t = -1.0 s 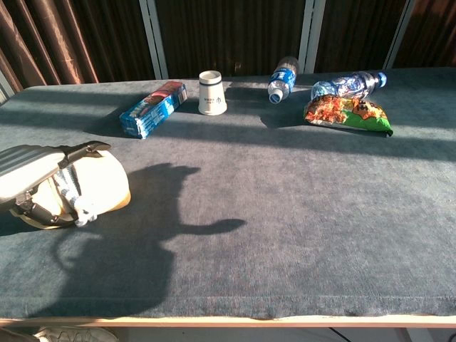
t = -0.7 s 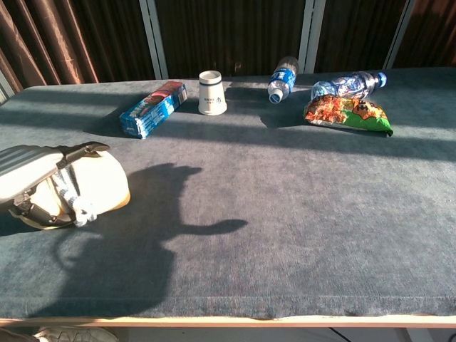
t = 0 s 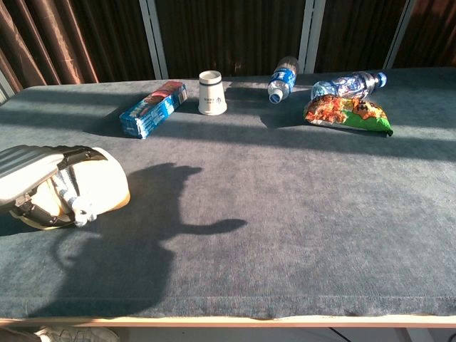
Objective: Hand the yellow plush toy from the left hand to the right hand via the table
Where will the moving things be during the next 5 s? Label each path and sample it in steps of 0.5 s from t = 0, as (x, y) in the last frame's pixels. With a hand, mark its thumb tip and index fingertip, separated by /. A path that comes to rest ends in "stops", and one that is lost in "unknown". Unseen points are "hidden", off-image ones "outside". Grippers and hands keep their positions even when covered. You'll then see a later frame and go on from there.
yellow plush toy with striped scarf: (73, 188) (76, 182) (157, 160) (230, 169) (241, 187) (239, 185) (239, 185) (239, 185) (239, 185) (228, 187) (248, 168)
left robot hand: (71, 221)/(107, 158) (77, 211)/(112, 155) (165, 176)/(195, 126) (242, 194)/(279, 138) (241, 212)/(285, 147) (194, 198)/(238, 122) (37, 195)/(78, 113) outside outside outside outside
right robot hand: outside outside outside outside outside outside outside (405, 176)/(351, 96) (308, 198)/(266, 131) (255, 208)/(228, 150) (269, 185)/(252, 132)

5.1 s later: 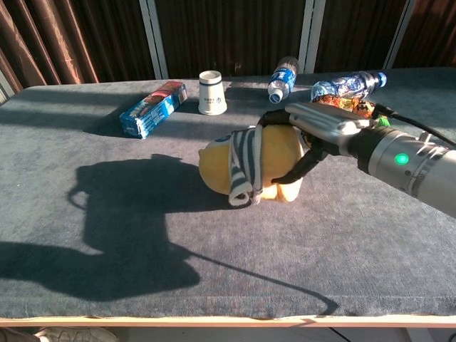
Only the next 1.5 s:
yellow plush toy with striped scarf: (252, 164) (377, 144) (427, 168) (433, 174)
right robot hand: (271, 181)/(257, 128) (403, 165)/(386, 106) (454, 184)/(435, 120) (455, 178)/(436, 108)

